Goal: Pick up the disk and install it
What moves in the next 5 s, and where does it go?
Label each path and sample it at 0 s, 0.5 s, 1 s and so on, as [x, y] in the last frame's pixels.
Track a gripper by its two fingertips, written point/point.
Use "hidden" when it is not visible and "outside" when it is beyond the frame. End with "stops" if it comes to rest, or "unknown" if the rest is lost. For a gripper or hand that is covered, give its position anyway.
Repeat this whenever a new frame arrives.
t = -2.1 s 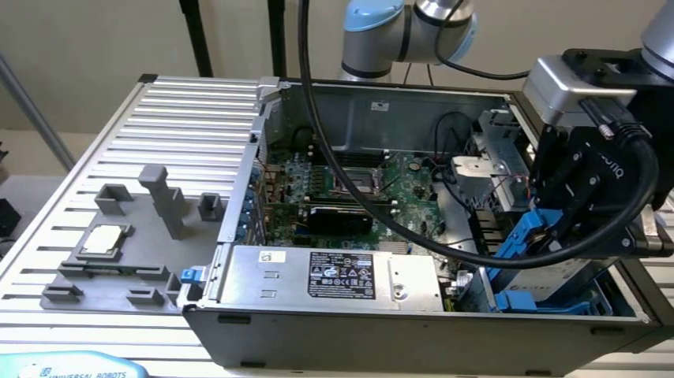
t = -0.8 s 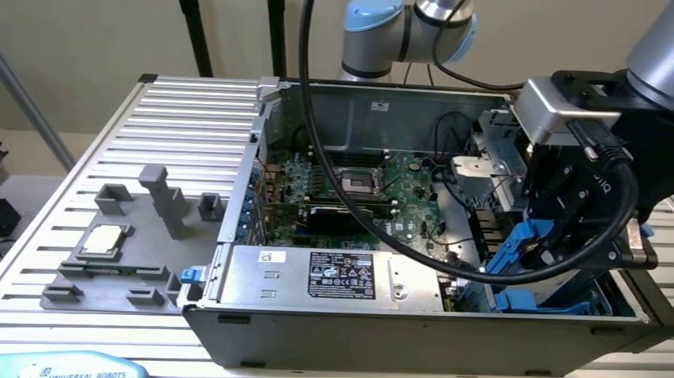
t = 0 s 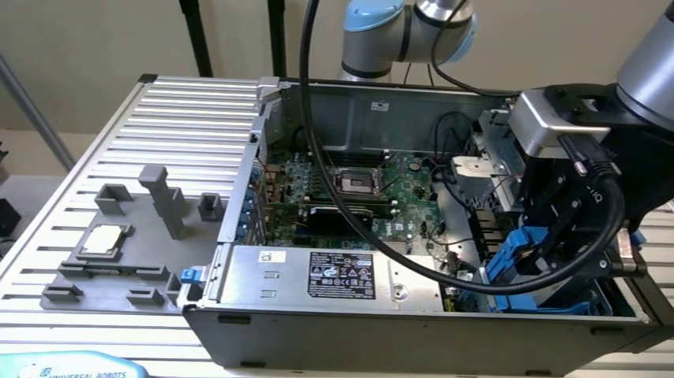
gripper: [519, 249]/[527, 269] [516, 252]/[525, 272] [514, 250]/[525, 276] [513, 247]/[527, 279] [516, 244]/[530, 277] [516, 243]/[530, 276] [516, 243]/[530, 275] [517, 242]/[531, 275] [529, 234]/[543, 262] [547, 229]/[553, 241] [572, 234]/[572, 234]

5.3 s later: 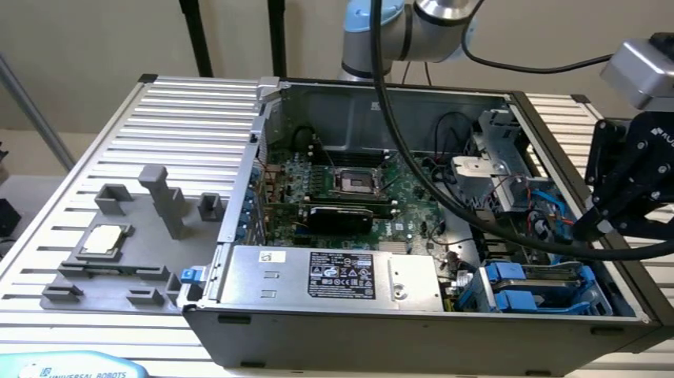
gripper: [583, 233]/[583, 234] [588, 233]/[588, 234] [588, 234]/[588, 235] [584, 236]/[585, 236] [579, 240]/[579, 240] [571, 241]/[571, 241] [560, 236]/[565, 244] [547, 232]/[557, 248] [539, 233]/[548, 249] [542, 241]/[552, 258] [551, 249]/[561, 267]

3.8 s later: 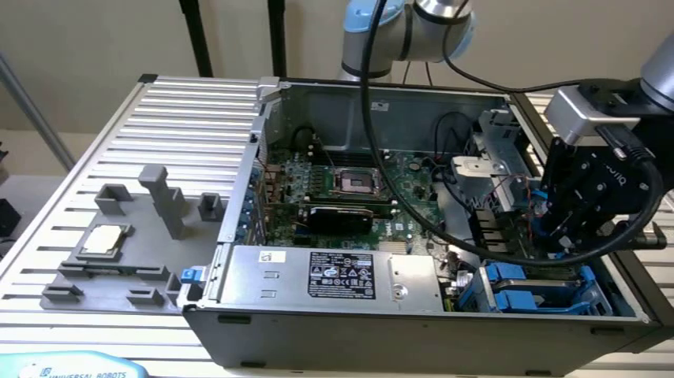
gripper: [541, 232]/[550, 248] [540, 237]/[550, 254] [547, 246]/[557, 264] [558, 251]/[569, 269] [560, 252]/[571, 270] [560, 252]/[571, 270] [561, 252]/[571, 270] [564, 252]/[575, 270] [567, 251]/[578, 269] stops

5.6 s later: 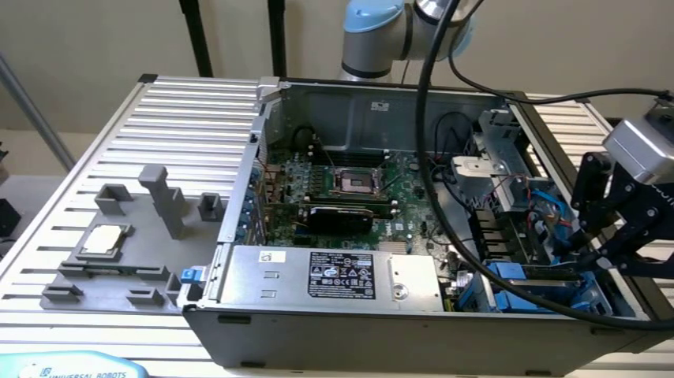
gripper: [570, 248]/[583, 266] [574, 249]/[587, 267] [575, 250]/[588, 268] [578, 254]/[585, 264] [579, 256]/[583, 261] [571, 256]/[575, 261] [557, 256]/[561, 261] [550, 256]/[554, 261] stops

